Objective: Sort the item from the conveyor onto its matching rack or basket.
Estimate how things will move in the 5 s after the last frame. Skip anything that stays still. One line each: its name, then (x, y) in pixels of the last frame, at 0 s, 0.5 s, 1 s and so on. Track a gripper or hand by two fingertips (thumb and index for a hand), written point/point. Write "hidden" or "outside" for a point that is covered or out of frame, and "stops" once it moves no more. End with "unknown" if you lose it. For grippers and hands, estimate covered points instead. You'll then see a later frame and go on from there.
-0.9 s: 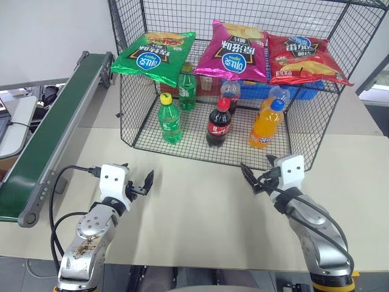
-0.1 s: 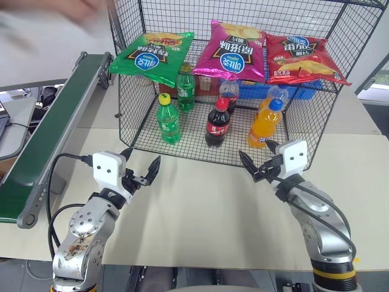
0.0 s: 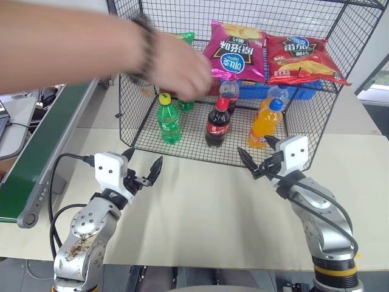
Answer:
red-capped cola bottle: (218, 123) (143, 78) (69, 33) (78, 51) (67, 63) (53, 82) (35, 106) (18, 135) (8, 158) (83, 151) (174, 138)
left gripper: (135, 147)/(163, 156) (122, 153)/(151, 160) (110, 160)/(139, 164) (109, 160)/(139, 163) (84, 161)/(117, 161) (15, 153)/(47, 150) (0, 146)/(28, 142) (0, 143)/(27, 140) (0, 150)/(19, 147) (78, 142)/(98, 150) (170, 130)/(192, 148)
right gripper: (237, 147)/(264, 136) (227, 146)/(252, 132) (216, 145)/(241, 129) (213, 146)/(236, 131) (202, 147)/(221, 126) (168, 137)/(178, 105) (154, 129)/(160, 94) (150, 127)/(158, 90) (149, 126)/(158, 89) (175, 142)/(189, 111) (208, 154)/(231, 133)
human hand: (196, 97)/(210, 89) (125, 60)/(136, 54) (53, 22)/(63, 19) (67, 34)/(79, 32) outside outside outside outside outside outside outside

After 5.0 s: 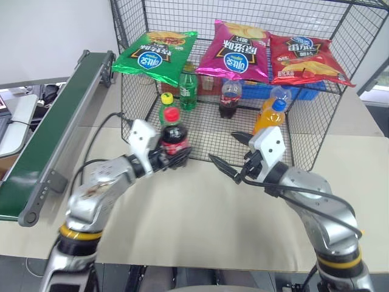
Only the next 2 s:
red-capped cola bottle: (174, 138) (216, 122) (221, 123) (218, 124) (214, 125)
left gripper: (170, 130)/(192, 148) (208, 119)/(227, 131) (213, 115)/(235, 129) (183, 119)/(203, 136) (153, 122)/(171, 142)
right gripper: (208, 154)/(231, 133) (219, 148)/(246, 134) (221, 143)/(250, 131) (229, 147)/(256, 132) (238, 151)/(262, 133)

